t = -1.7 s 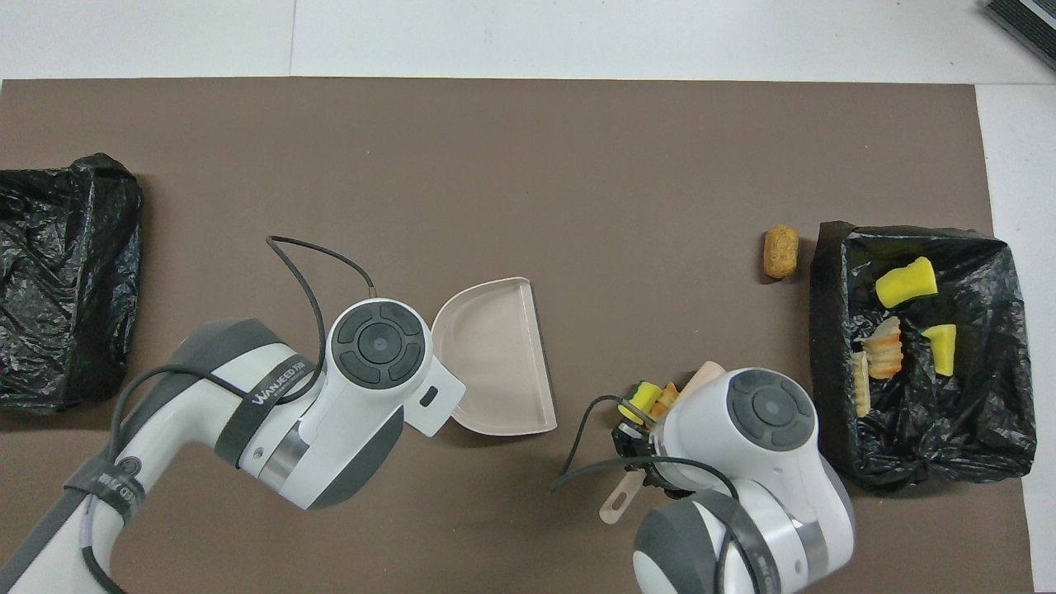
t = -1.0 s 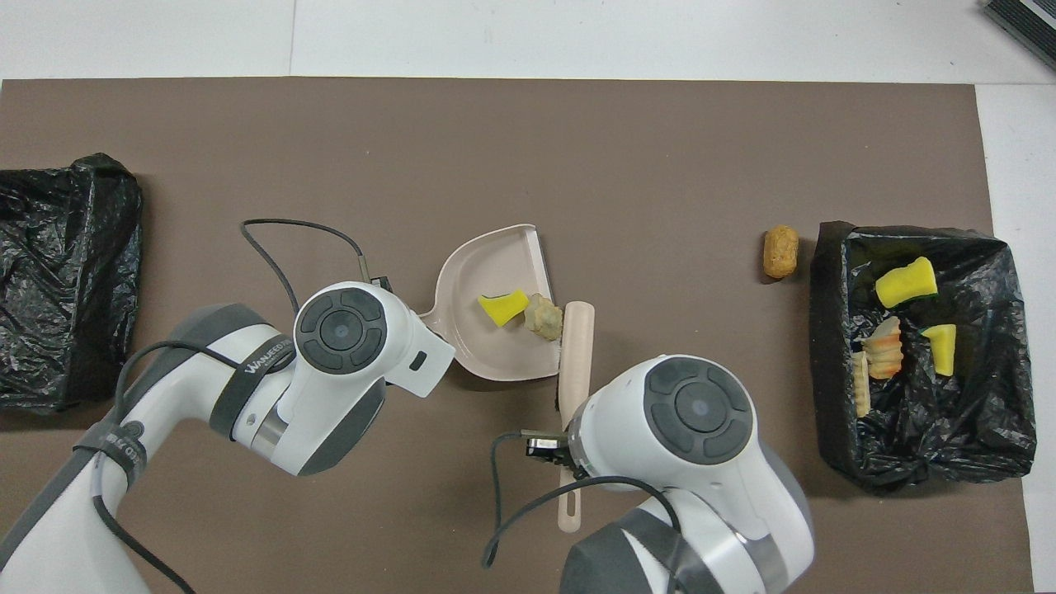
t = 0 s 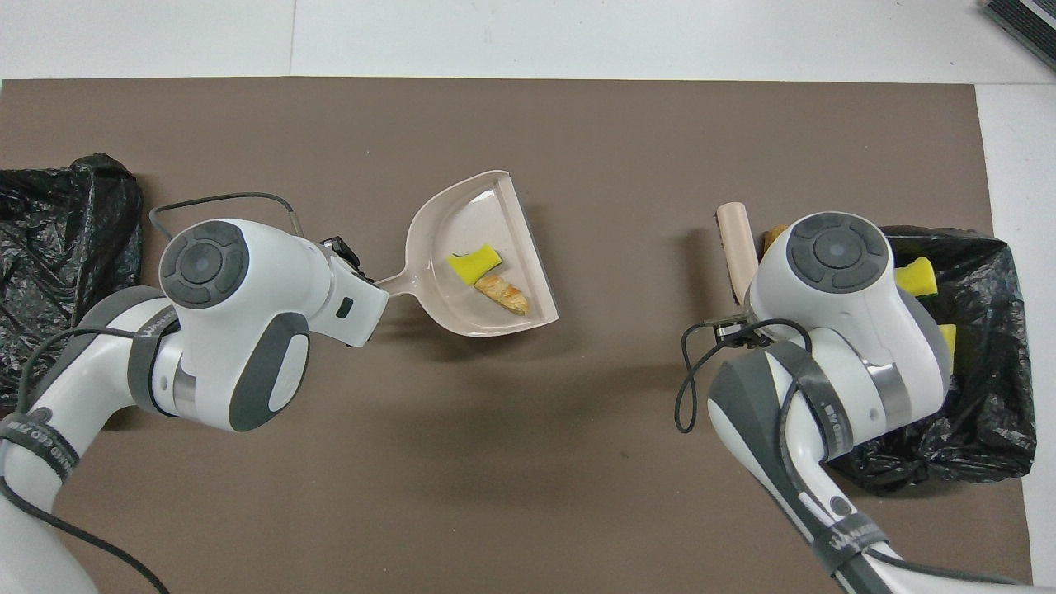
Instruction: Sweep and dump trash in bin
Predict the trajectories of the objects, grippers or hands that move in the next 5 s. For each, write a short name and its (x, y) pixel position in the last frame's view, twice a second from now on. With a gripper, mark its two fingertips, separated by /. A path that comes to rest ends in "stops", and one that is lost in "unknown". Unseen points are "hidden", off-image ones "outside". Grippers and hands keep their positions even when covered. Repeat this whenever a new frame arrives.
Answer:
beige dustpan: (457, 264) (452, 267) (450, 277) (442, 288) (446, 300) (460, 311) (468, 311) (464, 289) (428, 263) (311, 239) (174, 261)
beige hand brush: (751, 314) (816, 275) (803, 304) (713, 335) (667, 351) (588, 374) (516, 392) (551, 380) (605, 418) (557, 476) (518, 504)
yellow sponge piece: (474, 262) (469, 267) (465, 277) (454, 286) (459, 298) (460, 307) (460, 307) (457, 287) (417, 262) (301, 239) hidden
striped toy croissant: (502, 294) (499, 297) (495, 307) (493, 304) (500, 311) (488, 338) (472, 347) (468, 326) (426, 303) (303, 285) hidden
brown toy potato: (780, 251) (780, 251) (775, 251) (682, 275) (634, 287) (554, 306) (490, 317) (506, 304) (475, 289) (359, 274) (207, 300)
robot's left gripper: (372, 303)/(366, 283) (361, 305)/(355, 284) (358, 316)/(352, 295) (343, 322)/(337, 301) (367, 341)/(361, 321) (384, 349)/(378, 328) (392, 340)/(387, 320) (384, 312)/(378, 293) (344, 300)/(338, 279) (213, 274)/(210, 250) outside
robot's right gripper: (766, 338)/(748, 340) (828, 301)/(808, 301) (805, 334)/(786, 333) (704, 367)/(687, 366) (677, 378)/(660, 378) (588, 401)/(572, 403) (524, 431)/(507, 432) (609, 432)/(590, 433) (636, 465)/(617, 466) (562, 528)/(542, 530) (511, 558)/(492, 560)

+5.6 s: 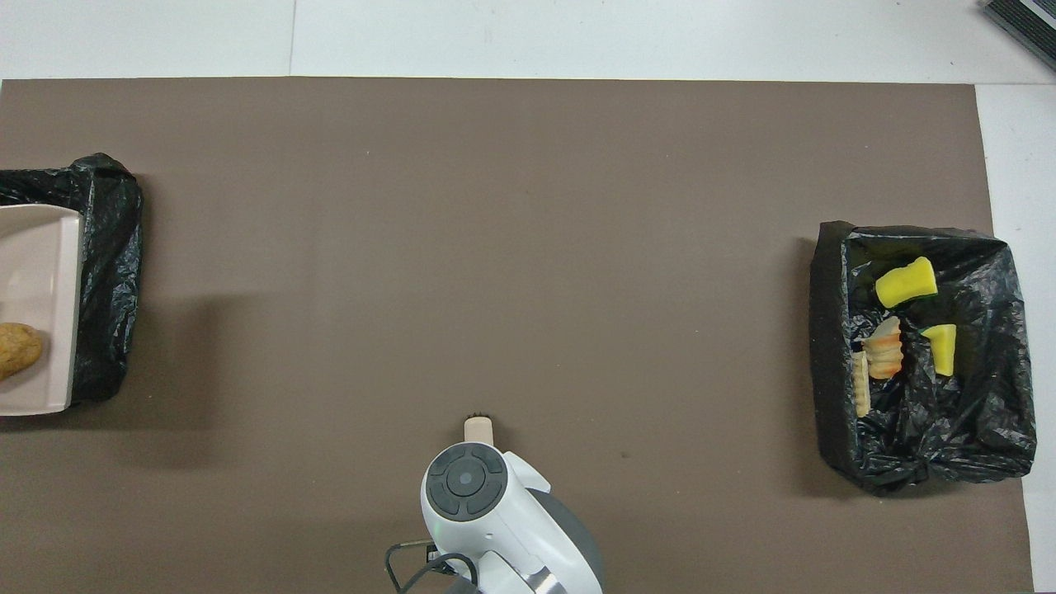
beige dustpan: (5, 309) (0, 304) (0, 267) hidden hidden (44, 297) (143, 278) (266, 258) (321, 252) (408, 247) (471, 275)
brown toy potato: (10, 350) (2, 337) (22, 294) (29, 301) (30, 302) hidden (30, 302) hidden hidden (30, 302) (30, 302)
robot's left gripper: outside outside outside outside outside outside (8, 338)/outside (176, 346)/(157, 327) (337, 354)/(313, 345) (458, 335)/(436, 331) (492, 356)/(470, 355)
robot's right gripper: (493, 567)/(475, 569) (496, 566)/(479, 567) (498, 558)/(475, 560) (506, 536)/(466, 538) (604, 500)/(533, 493) (790, 438)/(707, 418) (941, 362)/(844, 333) (967, 297)/(869, 274) (989, 291)/(888, 272) (980, 324)/(879, 307) (976, 321)/(877, 314)

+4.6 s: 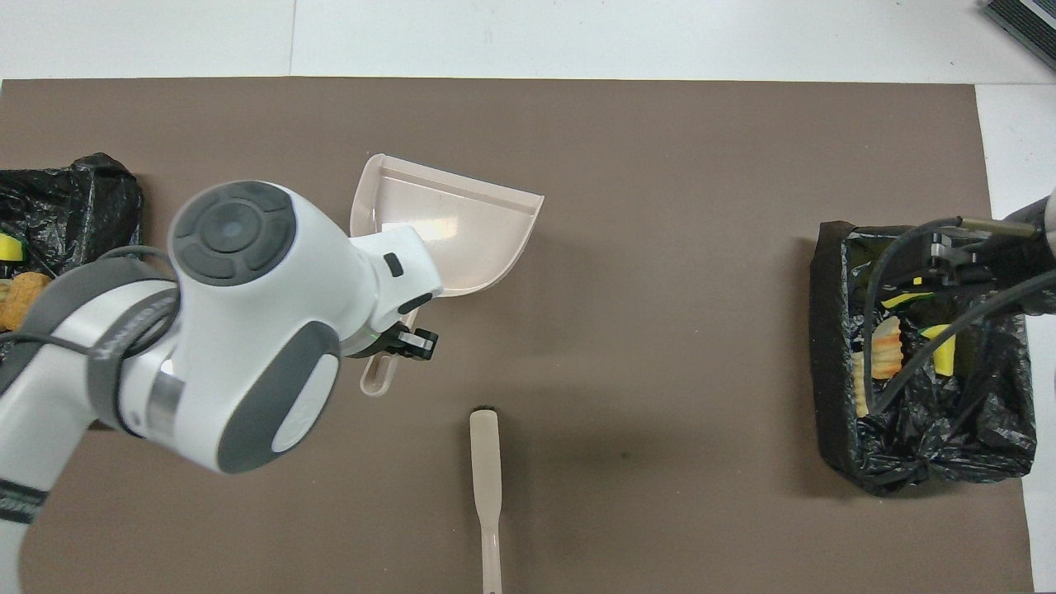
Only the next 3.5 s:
beige dustpan: (434, 246) (484, 285) (495, 294) stops
robot's left gripper: (472, 339)/(450, 335) (499, 365)/(477, 364) (485, 331)/(427, 334) (376, 269)/(303, 272) (235, 237)/(151, 240) (150, 271)/(58, 265) (145, 296)/(51, 290) (152, 297)/(61, 293)

